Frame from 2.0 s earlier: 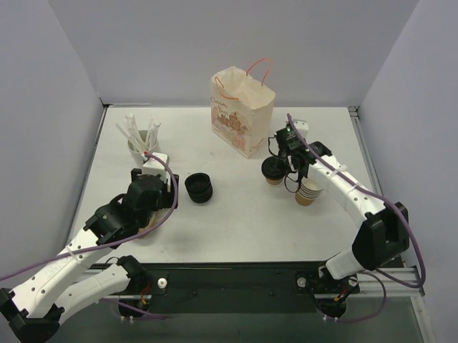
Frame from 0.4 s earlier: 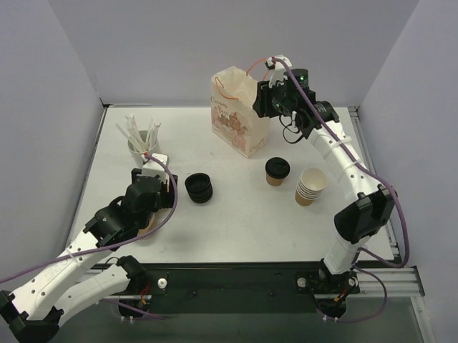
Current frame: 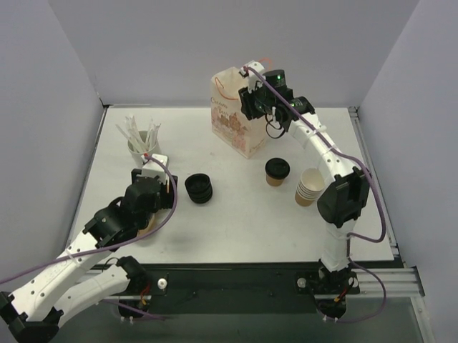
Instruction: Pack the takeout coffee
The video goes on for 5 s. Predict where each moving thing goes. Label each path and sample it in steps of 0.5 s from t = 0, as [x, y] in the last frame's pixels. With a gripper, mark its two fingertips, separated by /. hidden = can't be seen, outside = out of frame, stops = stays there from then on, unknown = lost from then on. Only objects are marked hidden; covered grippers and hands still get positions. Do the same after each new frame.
paper bag with orange handles: [243, 112] [240, 117] [235, 135] [234, 158] [241, 166] [247, 173] [254, 181] [253, 188] [249, 194] stops
robot's left gripper: [152, 184]/[175, 188] [152, 184]/[175, 188] [147, 183]/[170, 186] [142, 182]/[166, 184] [143, 183]/[167, 184] [148, 184]/[171, 185] [148, 191]/[168, 190] [139, 198]/[157, 190] [136, 204]/[152, 194] [138, 204]/[152, 194] [140, 210]/[152, 200]
robot's right gripper: [243, 109]/[248, 106] [239, 107]/[239, 107] [238, 125]/[238, 125] [237, 158]/[237, 158] [246, 180]/[246, 180] [250, 185]/[250, 185] [256, 191]/[256, 191] [259, 202]/[259, 202] [260, 210]/[262, 208] [264, 208]/[277, 194] [282, 204]/[297, 192]

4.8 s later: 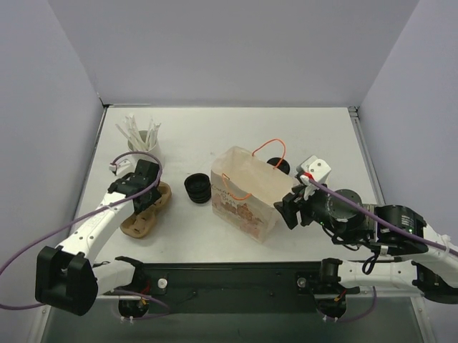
brown pulp cup carrier: [145, 209] [145, 209] [145, 209] [145, 209] [145, 209] [145, 209] [142, 204] [144, 205] [143, 191] [158, 144] [214, 135]
robot's left gripper: [140, 207]/[152, 198] [139, 211]/[149, 201] [136, 214]/[148, 202] [138, 212]/[149, 201] [139, 212]/[149, 202] [140, 212]/[149, 203] [136, 207]/[145, 198] [138, 210]/[148, 201] [134, 197]/[145, 189] [143, 145]/[156, 142] [207, 130]/[220, 134]
robot's right gripper: [276, 203]/[290, 191] [286, 205]/[301, 194] [285, 205]/[300, 194] [284, 205]/[299, 194] [285, 205]/[299, 194] [285, 205]/[300, 194] [285, 205]/[300, 194] [285, 205]/[300, 194] [284, 205]/[298, 194] [287, 204]/[302, 194] [304, 198]/[320, 190]

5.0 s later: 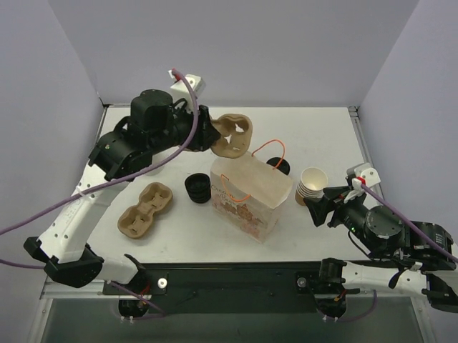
brown pulp cup carrier: [213, 134] [240, 155] [247, 166] [248, 172] [251, 177] [253, 182] [252, 186] hidden hidden [239, 194] [239, 194]
robot's left gripper: [207, 130]/[220, 135] [235, 150]/[245, 156] [241, 161]/[251, 167] [240, 166]/[250, 172] [241, 169]/[252, 176] [243, 174]/[253, 182] [244, 178]/[254, 186] [238, 190]/[252, 200] [234, 178]/[255, 191] [212, 160]/[236, 170] [200, 142]/[221, 151]
robot's right gripper: [304, 198]/[320, 190] [311, 196]/[327, 190] [309, 197]/[325, 191] [302, 195]/[319, 190] [300, 193]/[317, 189] [301, 193]/[318, 189] [302, 193]/[319, 189] [303, 193]/[320, 189] [303, 194]/[320, 189] [286, 192]/[304, 186] [281, 182]/[296, 181]

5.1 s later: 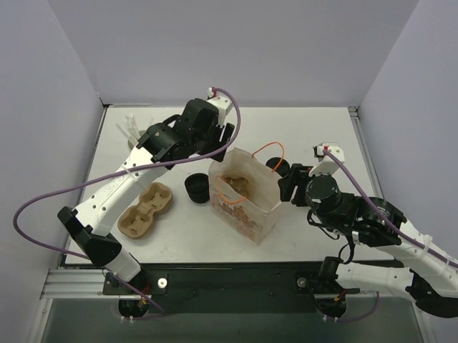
paper bag with orange handles: [248, 195] [248, 195] [240, 196] [236, 196] [235, 194] [235, 192] [233, 202] stops
brown pulp cup carrier: [239, 194] [239, 194] [232, 197] [230, 199] [229, 197] [227, 193] [226, 203] stops
robot's left gripper: [204, 142]/[224, 150] [217, 154]/[229, 159] [214, 171]/[214, 171] [195, 190]/[209, 192] [197, 184]/[210, 186] [206, 173]/[206, 173] [196, 186]/[208, 188] [192, 184]/[204, 186] [176, 176]/[202, 181] [172, 174]/[199, 178] [169, 172]/[197, 176]
robot's right gripper: [282, 181]/[297, 181] [304, 183]/[317, 186] [288, 189]/[303, 190] [277, 182]/[292, 183] [267, 189]/[277, 189] [277, 187]/[277, 187] [274, 186]/[285, 187] [302, 150]/[317, 154] [283, 155]/[304, 156] [270, 158]/[289, 156] [264, 162]/[283, 158]

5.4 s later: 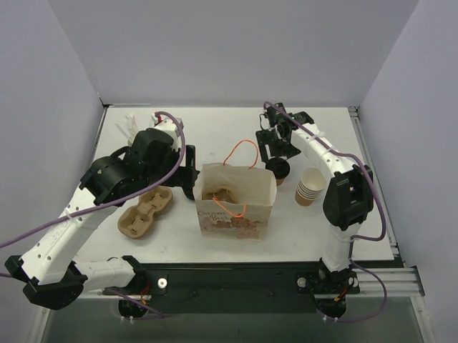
paper bag with orange handles: [235, 201] [235, 201] [235, 201] [235, 201] [235, 201] [234, 201] [234, 201] [241, 201] [248, 203] [246, 203] [244, 202]
coffee cup with black lid: [277, 171] [278, 171] [278, 171] [278, 171] [280, 169] [285, 155] [280, 145] [251, 177] hidden hidden [242, 149]
brown pulp cup carrier: [226, 204] [226, 204] [226, 204] [226, 204] [226, 204] [226, 204] [226, 204] [231, 205] hidden hidden [236, 204]
robot's left gripper: [169, 172]/[196, 175] [169, 172]/[197, 175] [170, 172]/[196, 175] [170, 172]/[196, 175] [172, 173]/[196, 176] [179, 175]/[200, 179] [192, 177]/[196, 178] [206, 180]/[206, 180] [211, 190]/[211, 190] [211, 200]/[211, 200] [210, 200]/[210, 200]
robot's right gripper: [267, 161]/[286, 157] [269, 165]/[287, 161] [269, 167]/[285, 164] [269, 167]/[286, 163] [270, 167]/[287, 164] [283, 147]/[302, 145] [287, 146]/[308, 138] [257, 188]/[273, 171] [241, 220]/[252, 199] [238, 214]/[250, 195] [232, 192]/[249, 172]

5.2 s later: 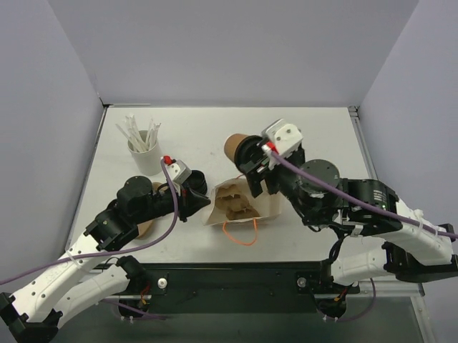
paper bag with orange handles: [243, 202] [244, 211] [241, 210] [240, 209] [240, 208] [240, 209] [239, 208] [237, 208] stops
coffee cup with black lid: [242, 149] [296, 133] [277, 163] [278, 169] [279, 172] [279, 172] hidden [279, 172] stops
brown pulp cup carrier: [236, 204] [233, 208] stops
robot's left gripper: [210, 200]/[210, 200] [206, 203]/[206, 203] [204, 204]/[204, 204] [204, 203]/[204, 203] [203, 203]/[203, 203] [203, 202]/[203, 202] [203, 201]/[203, 201] [202, 200]/[202, 200] [202, 200]/[202, 200] [200, 200]/[200, 200] [199, 197]/[199, 197]
robot's right gripper: [244, 164]/[266, 147] [293, 133]/[314, 134] [272, 158]/[289, 159] [273, 163]/[290, 166] [272, 162]/[293, 164] [259, 157]/[278, 149] [230, 202]/[240, 185] [229, 208]/[237, 194] [227, 206]/[233, 192] [228, 197]/[228, 197] [235, 193]/[235, 192]

